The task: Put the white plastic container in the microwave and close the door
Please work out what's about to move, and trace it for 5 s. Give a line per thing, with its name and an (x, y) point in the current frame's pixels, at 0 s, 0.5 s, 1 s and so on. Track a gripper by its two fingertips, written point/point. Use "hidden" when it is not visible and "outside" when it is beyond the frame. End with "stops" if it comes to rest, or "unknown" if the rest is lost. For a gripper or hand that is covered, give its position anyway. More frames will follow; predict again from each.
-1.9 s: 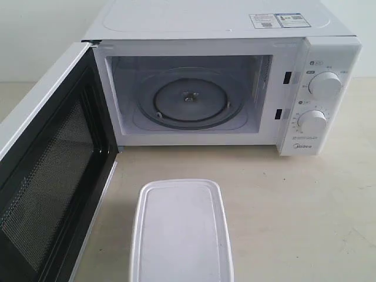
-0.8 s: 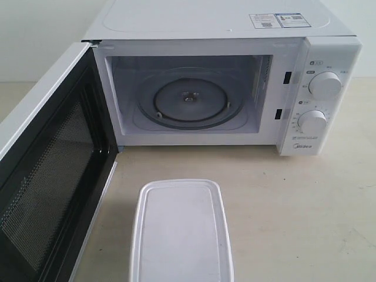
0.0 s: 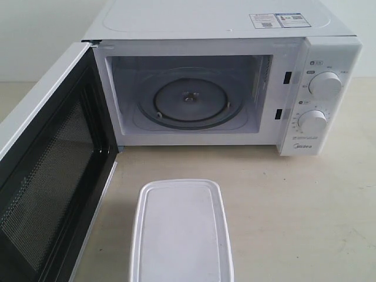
robot's right gripper: outside outside (346, 64)/(346, 64) (272, 175)/(272, 175) (253, 189)/(253, 189) (250, 205)/(251, 206) (228, 213)/(239, 226) (210, 223)/(223, 234) (211, 225)/(224, 235) (209, 231)/(221, 240) (212, 234)/(214, 236)

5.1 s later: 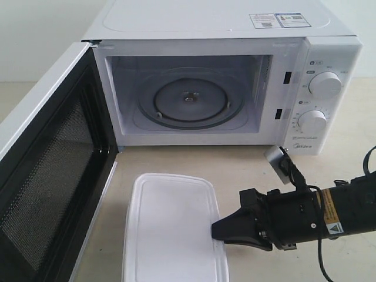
white plastic container: (175, 234) (182, 180) (177, 152) (175, 126) (186, 115) (180, 99) (185, 92) (193, 92) (194, 97) stops
robot's right gripper: (212, 231)/(214, 233) (226, 176)/(227, 177) (216, 152)/(217, 153) (209, 130)/(210, 132) (209, 131)/(210, 133) (195, 106)/(196, 108) (196, 103)/(197, 105) (206, 103)/(206, 105) (200, 83)/(205, 106) (193, 111)/(207, 129) (185, 133)/(185, 133)

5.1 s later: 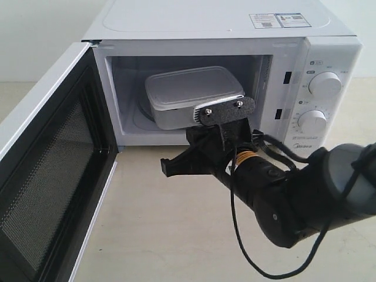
robot's right gripper: (188, 133)/(188, 133) (183, 124)/(183, 124) (182, 109)/(182, 109) (186, 112)/(186, 112) (200, 147)/(200, 147) (278, 120)/(278, 120) (358, 127)/(358, 127) outside outside outside outside

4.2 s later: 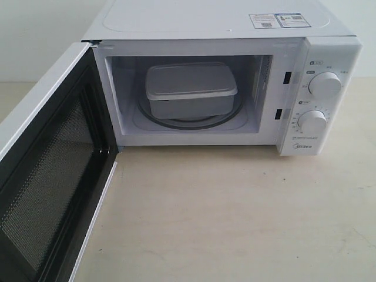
microwave door: (52, 175) (52, 175) (52, 175) (52, 175) (52, 175) (52, 175) (52, 175) (52, 175) (121, 182) (175, 154) (196, 118)
robot's left gripper: outside outside outside outside outside outside outside outside (85, 150)/(86, 151) (136, 91)/(137, 92) (150, 46)/(151, 47)

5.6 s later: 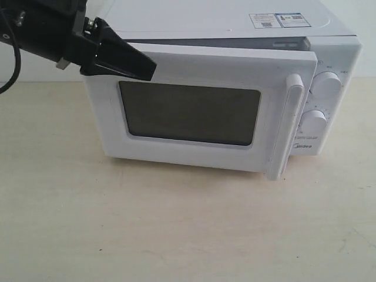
robot's left gripper: (155, 71)/(156, 72) (154, 77)/(155, 78) (154, 81)/(155, 82) (154, 82)/(155, 82) (154, 82)/(155, 83) (154, 81)/(155, 82) (154, 81)/(155, 82) (154, 81)/(155, 82) (154, 81)/(155, 82) (154, 80)/(155, 81) (160, 64)/(161, 64)
robot's right gripper: outside outside outside outside outside outside outside (335, 32)/(335, 32) (266, 58)/(266, 58) (255, 64)/(255, 64) (264, 71)/(264, 71)

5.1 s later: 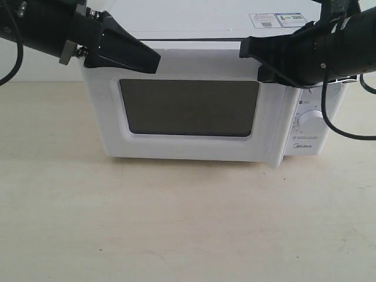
robot's right gripper: (262, 72)/(262, 72) (262, 60)/(262, 60) (269, 43)/(269, 43) (300, 35)/(300, 35) (306, 62)/(306, 62) (306, 59)/(306, 59) outside outside outside outside outside

